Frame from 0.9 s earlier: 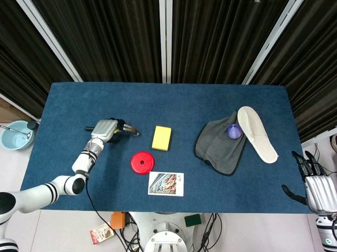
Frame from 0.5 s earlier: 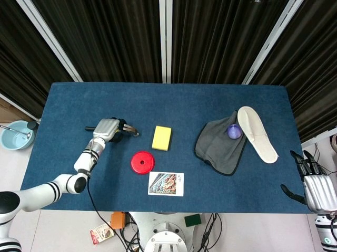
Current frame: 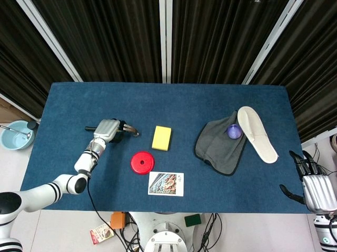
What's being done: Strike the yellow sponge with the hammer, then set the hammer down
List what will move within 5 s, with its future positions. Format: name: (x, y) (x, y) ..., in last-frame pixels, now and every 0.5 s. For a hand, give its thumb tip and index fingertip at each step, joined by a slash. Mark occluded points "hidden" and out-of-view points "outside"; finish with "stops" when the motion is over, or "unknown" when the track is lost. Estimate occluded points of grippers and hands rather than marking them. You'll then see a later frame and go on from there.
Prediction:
black-handled claw hammer: (113, 129) (113, 129) (112, 129) (110, 127) (126, 127) (136, 131) (138, 131) (137, 134) (131, 129) (117, 129) (113, 131)
left robot hand: (121, 135)/(123, 126) (120, 135)/(122, 127) (118, 134)/(121, 127) (120, 131)/(122, 124) (135, 133)/(137, 125) (145, 137)/(147, 130) (147, 136)/(149, 129) (147, 138)/(149, 131) (141, 134)/(143, 126) (127, 132)/(129, 124) (102, 133)/(102, 111)

